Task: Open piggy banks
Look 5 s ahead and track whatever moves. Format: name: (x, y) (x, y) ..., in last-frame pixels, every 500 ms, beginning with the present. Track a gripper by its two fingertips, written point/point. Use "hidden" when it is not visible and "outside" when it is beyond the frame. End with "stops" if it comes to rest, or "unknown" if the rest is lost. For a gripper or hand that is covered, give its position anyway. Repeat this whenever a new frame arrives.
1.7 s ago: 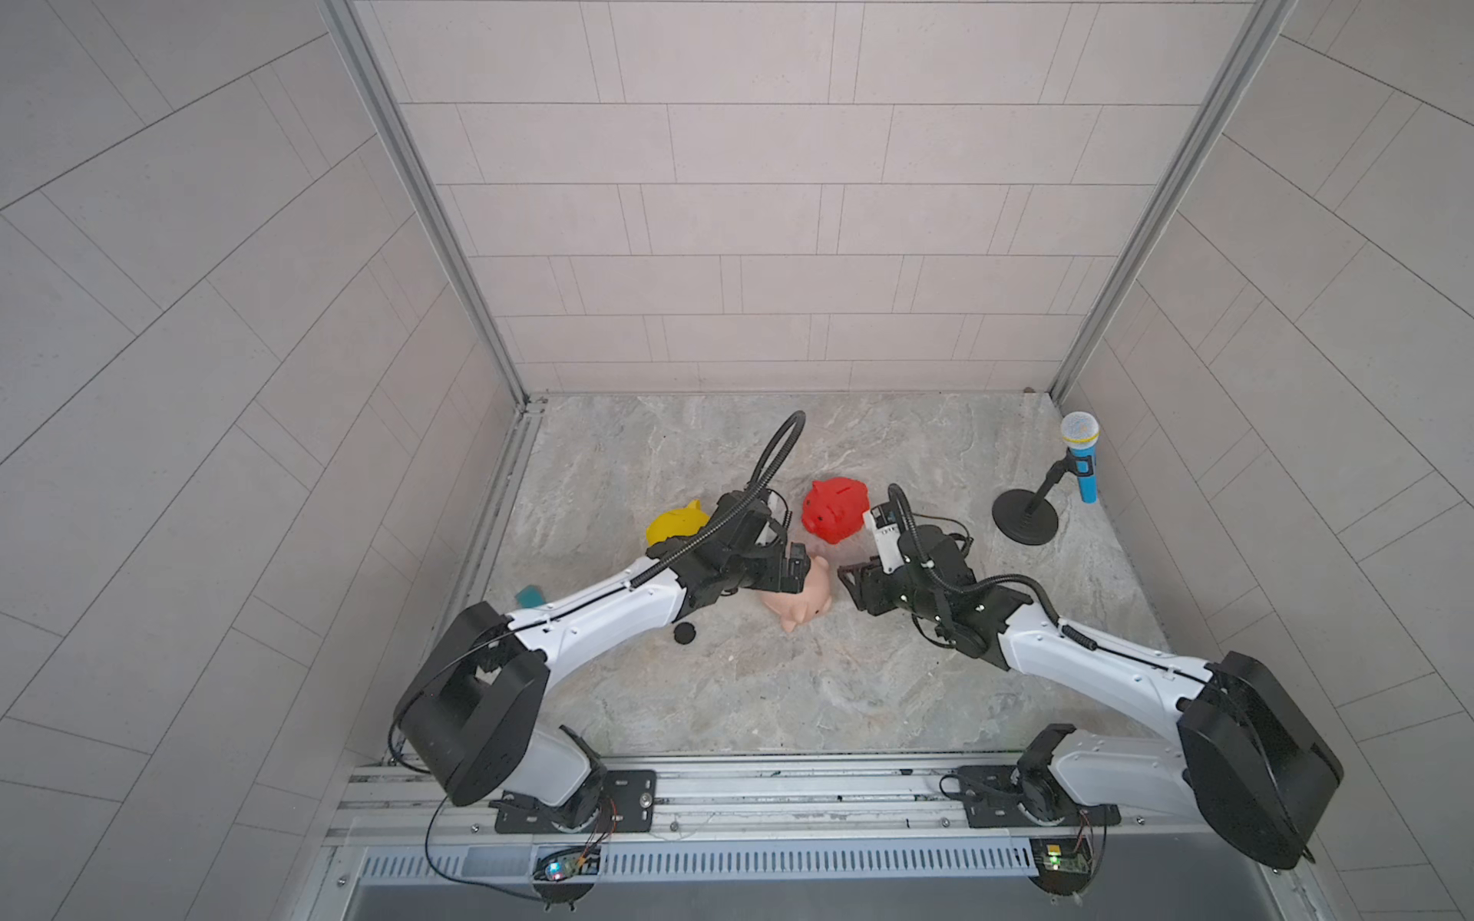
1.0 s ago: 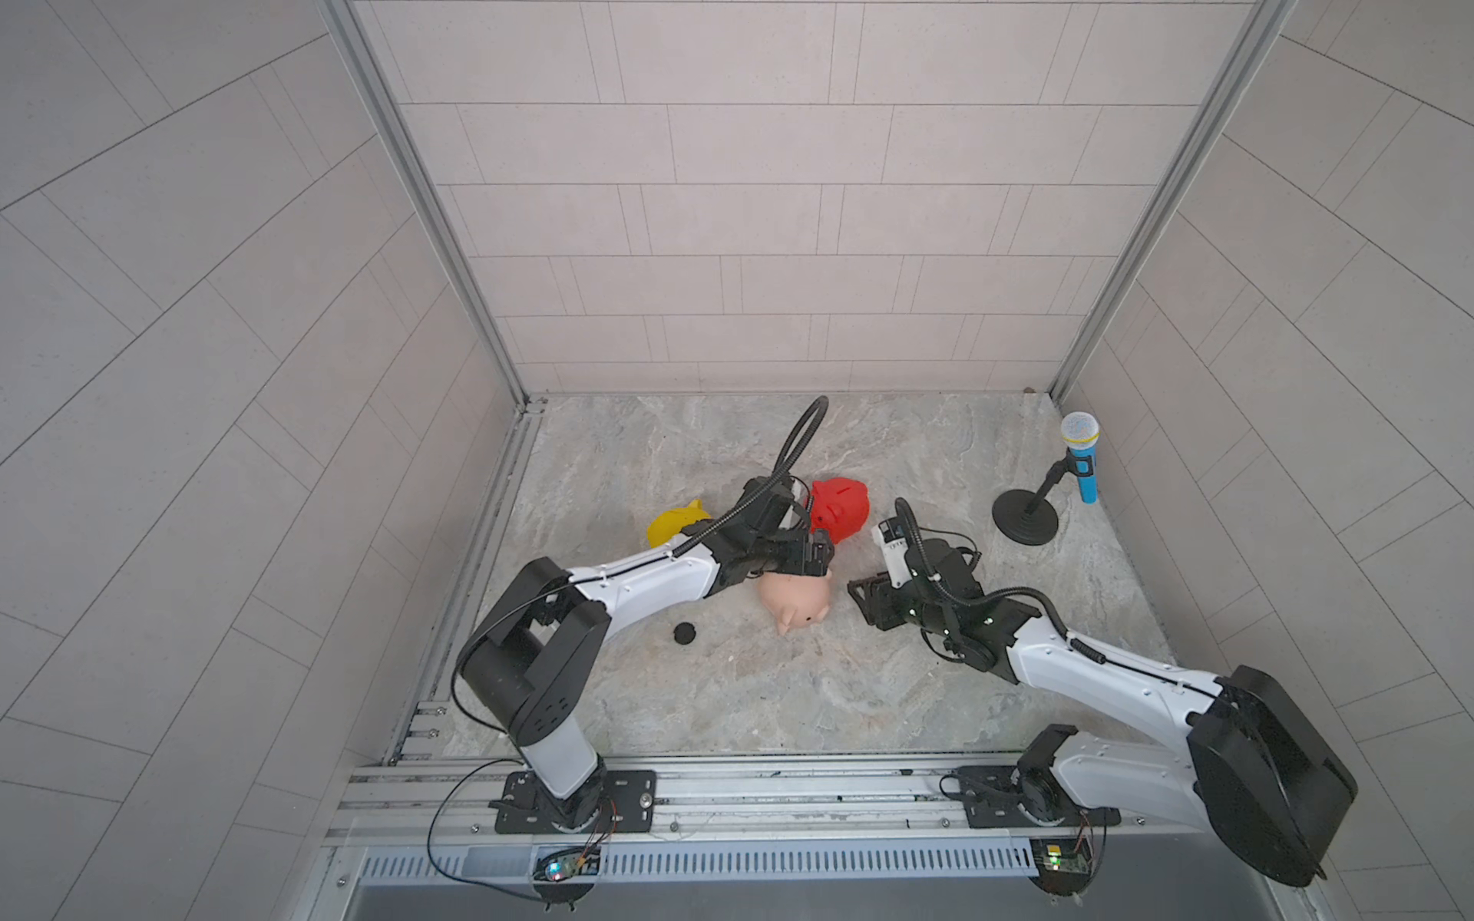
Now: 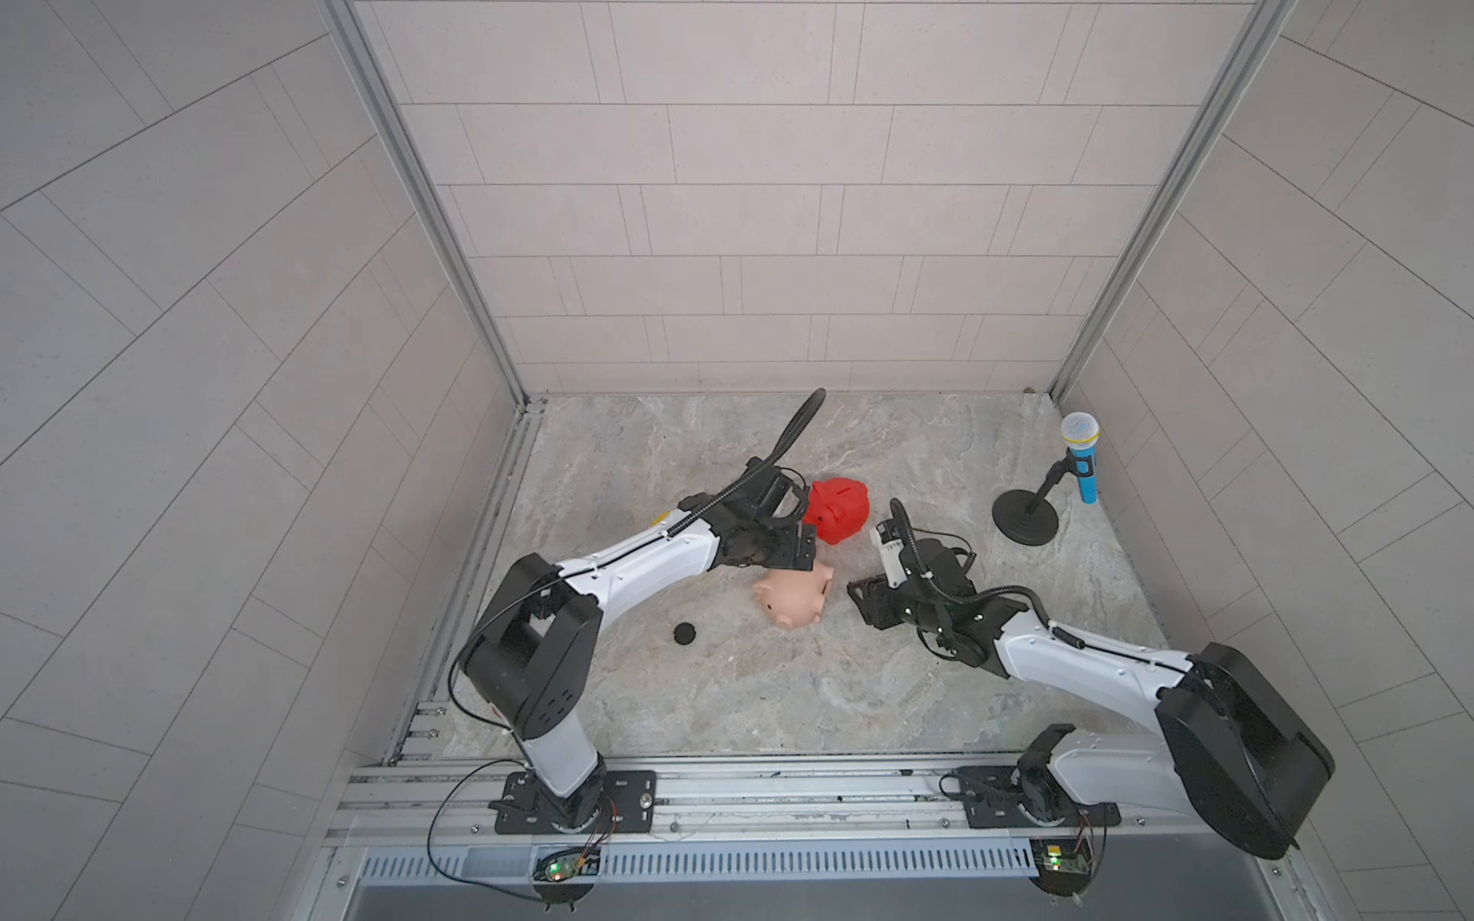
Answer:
left gripper: (808, 569)/(813, 541) (813, 589)/(823, 558) (816, 608)/(832, 575) (825, 603)/(841, 571) (829, 603)/(843, 571) (829, 601)/(843, 569) (829, 601)/(843, 569) (827, 606)/(841, 571) (821, 599)/(836, 567) stops
right gripper: (864, 617)/(848, 587) (862, 616)/(846, 587) (859, 615)/(843, 587) (857, 615)/(841, 589) (854, 615)/(841, 589) (854, 615)/(838, 589) (852, 612)/(838, 589) (852, 612)/(838, 589) (848, 611)/(836, 591) (842, 609)/(832, 591) (831, 605)/(825, 586)

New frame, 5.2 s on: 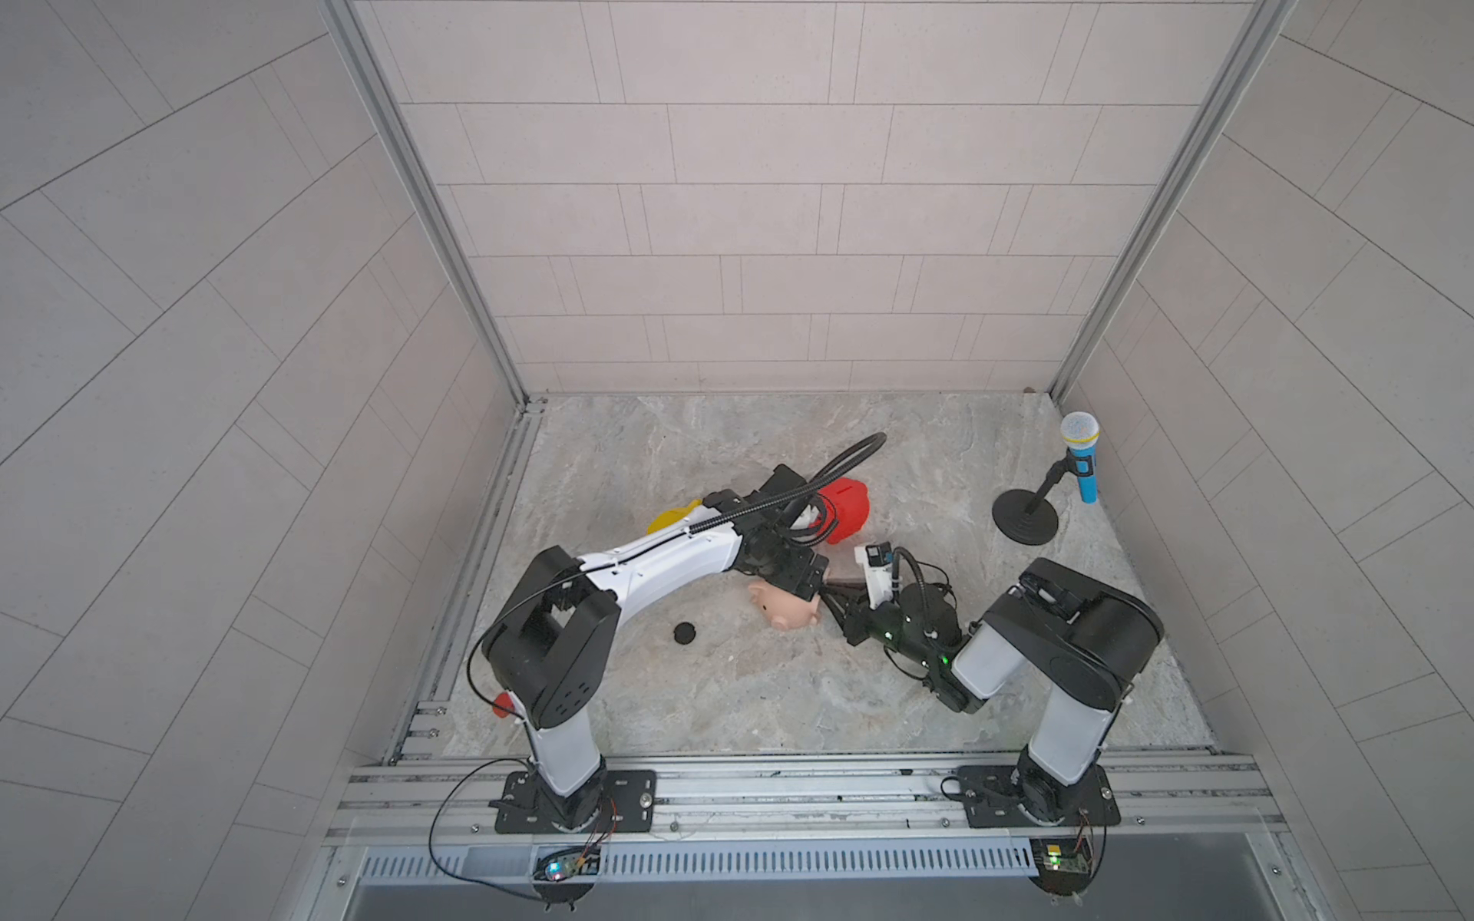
right gripper: (827, 603)/(822, 585) (824, 604)/(822, 588) (819, 607)/(819, 592) (812, 606)/(812, 592) (803, 606)/(807, 594) (798, 608)/(803, 597) stops

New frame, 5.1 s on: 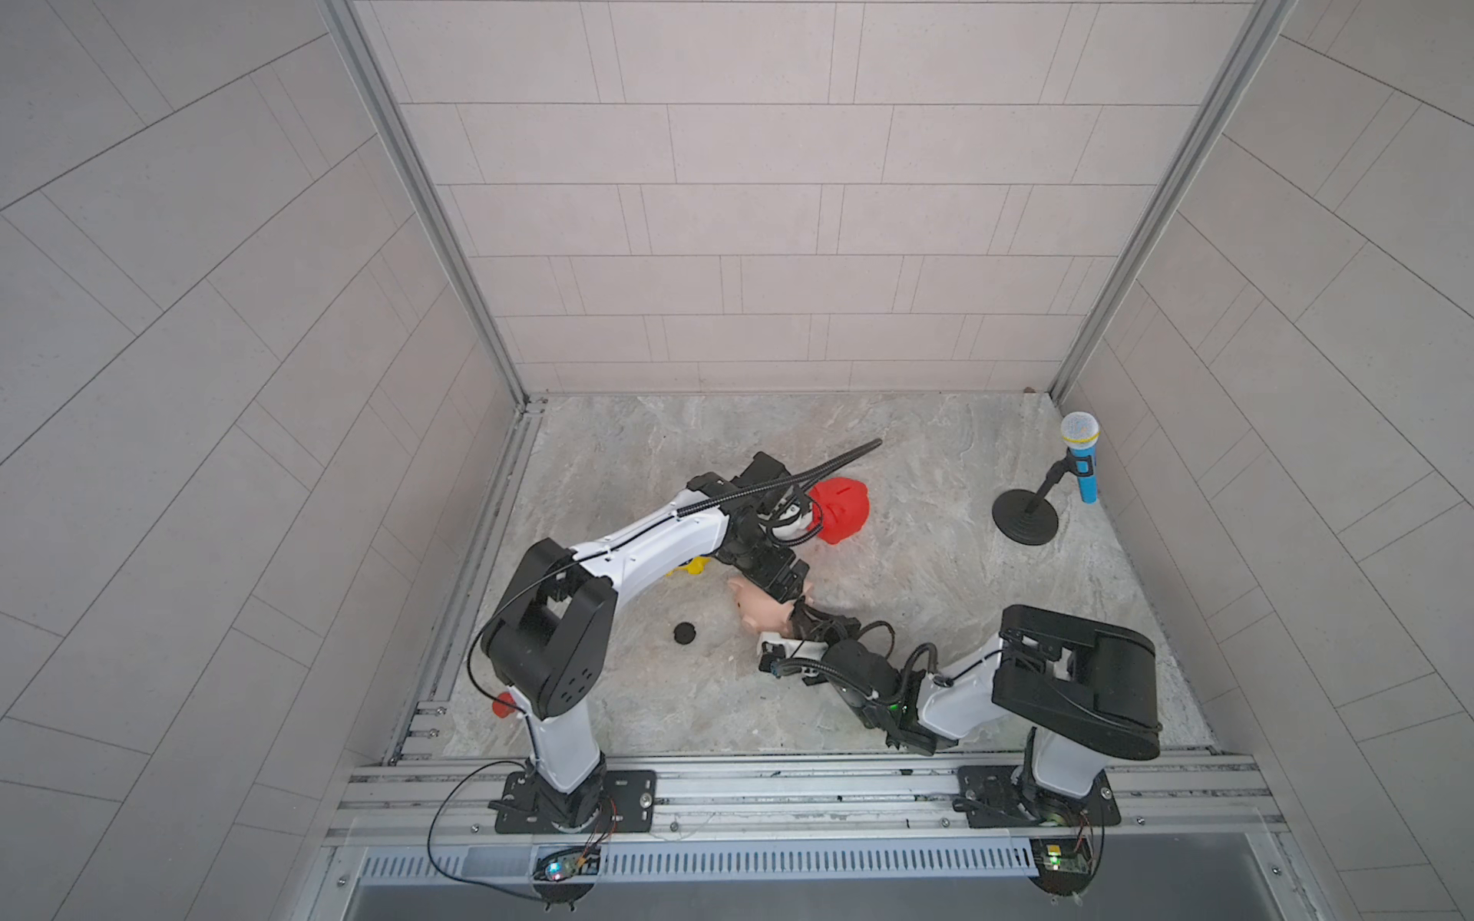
left gripper: (783, 601)/(806, 571) (790, 606)/(811, 576) (790, 606)/(809, 574) (789, 605)/(807, 573) (784, 604)/(799, 570) (780, 603)/(794, 569) (778, 603)/(792, 569) (774, 608)/(785, 573) (767, 617)/(776, 580) (767, 619)/(776, 583) (778, 615)/(788, 578)
right gripper: (792, 615)/(799, 601) (804, 617)/(818, 599) (817, 617)/(820, 597) (823, 616)/(819, 596) (805, 609)/(802, 595) (794, 606)/(792, 594) (792, 606)/(792, 594) (790, 603)/(788, 592) (785, 603)/(783, 592) (795, 601)/(792, 589) (804, 596)/(801, 585)

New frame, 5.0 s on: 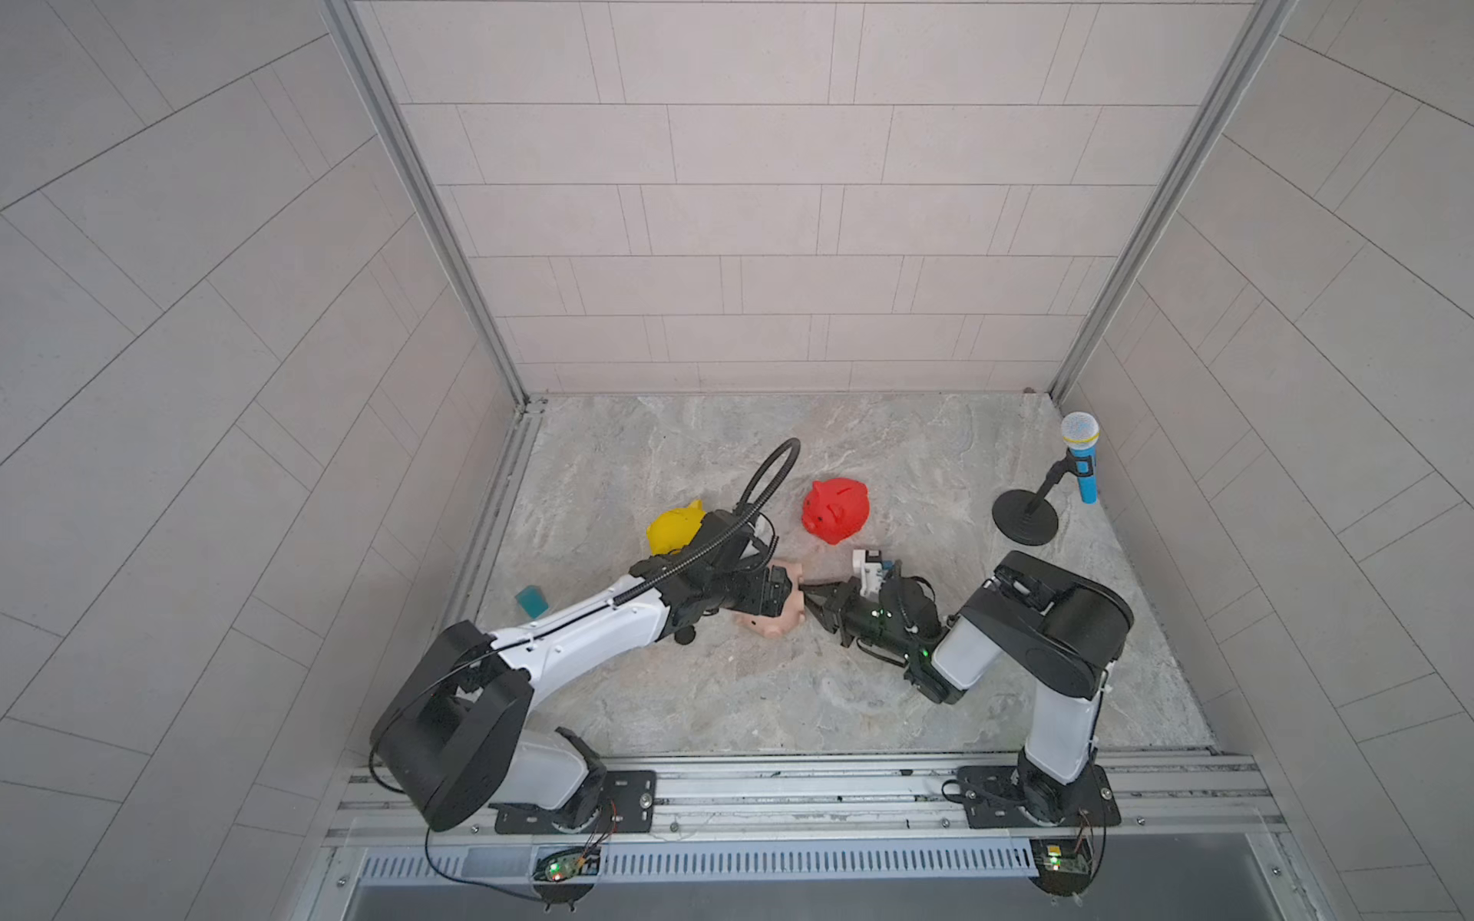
black round plug: (801, 592) (807, 595) (811, 596) (811, 599) (812, 605) (815, 615) stops
left gripper: (778, 615)/(788, 578) (784, 616)/(795, 581) (788, 617)/(799, 583) (789, 613)/(800, 577) (792, 611)/(804, 575) (796, 614)/(810, 579) stops
right gripper: (804, 596)/(801, 585) (810, 601)/(807, 589) (813, 603)/(811, 592) (812, 606)/(809, 594) (812, 612)/(810, 600) stops

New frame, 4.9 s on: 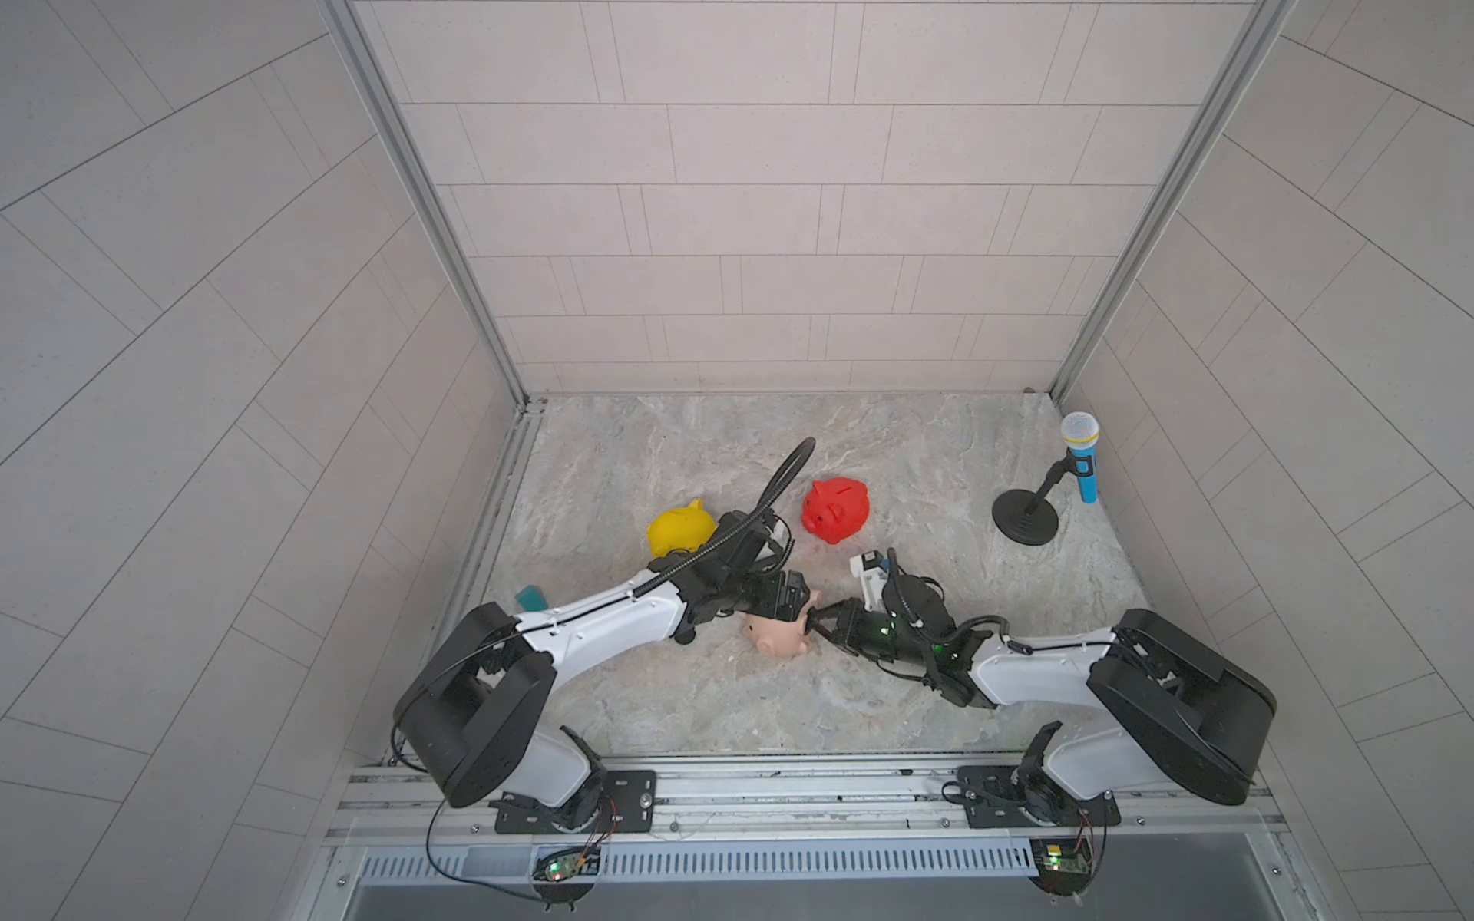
pink piggy bank: (778, 619) (781, 618) (785, 618) (788, 618) (789, 615) (780, 606) (756, 592) (742, 583) (737, 585) (754, 582) (767, 560)
black round plug: (811, 619) (822, 612) (836, 618) (839, 648) (818, 667) (793, 657) (772, 635) stops
left gripper: (795, 622)/(808, 587) (796, 622)/(808, 586) (798, 622)/(809, 586) (798, 615)/(805, 581) (780, 599)/(784, 564) (753, 587)/(754, 550) (735, 584)/(735, 548) (729, 589)/(729, 554) (730, 599)/(730, 563) (757, 614)/(758, 579) (778, 596)/(778, 562)
right gripper: (813, 624)/(811, 612) (823, 618)/(820, 606) (836, 625)/(833, 610) (840, 658)/(837, 639) (820, 676)/(814, 658) (797, 666)/(789, 648) (777, 645)/(768, 626) (770, 633)/(761, 614) (778, 631)/(768, 609) (825, 606)/(812, 576) (845, 601)/(832, 569)

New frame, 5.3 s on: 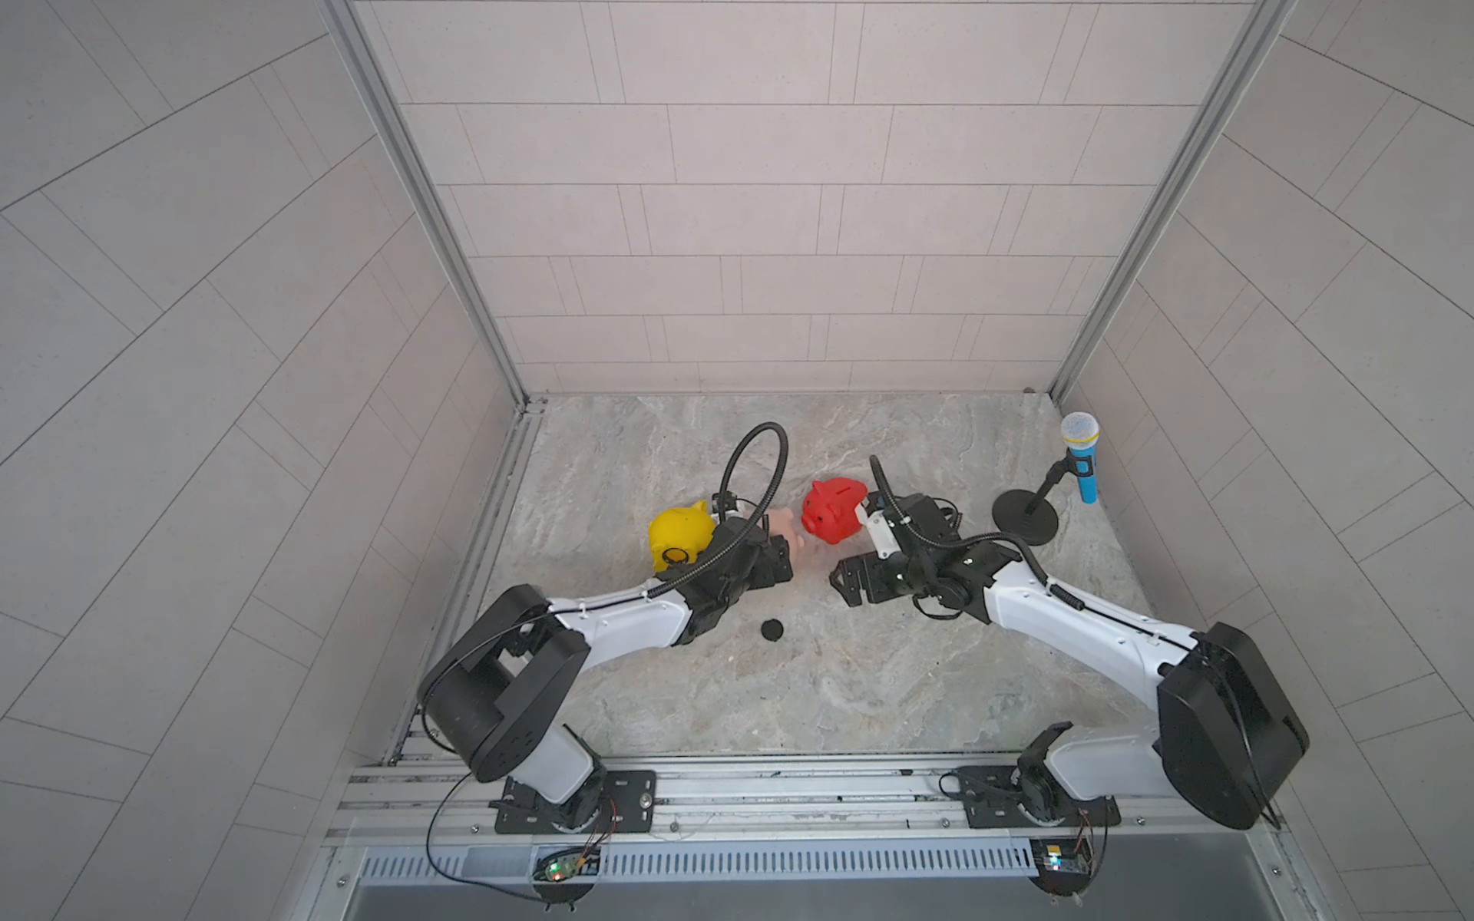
pink piggy bank: (771, 541) (764, 530) (756, 520) (748, 520) stops
red piggy bank: (836, 509) (836, 509) (836, 509) (836, 509) (848, 516) (873, 555) (864, 555) stops
left gripper: (785, 578)/(783, 543) (789, 556)/(788, 521) (792, 535)/(794, 498) (841, 502)/(848, 470) (859, 511)/(875, 484) (868, 553)/(887, 525) (848, 550)/(864, 523) (827, 548)/(841, 522) (813, 544)/(824, 519) (822, 538)/(834, 510) (831, 532)/(843, 502)
right gripper: (848, 603)/(834, 571) (857, 597)/(845, 566) (867, 590)/(855, 560) (884, 583)/(875, 553) (900, 592)/(894, 560) (910, 601)/(905, 571) (908, 596)/(900, 567) (906, 591)/(895, 563) (903, 583)/(889, 555) (895, 564)/(878, 535) (887, 546)/(868, 516)

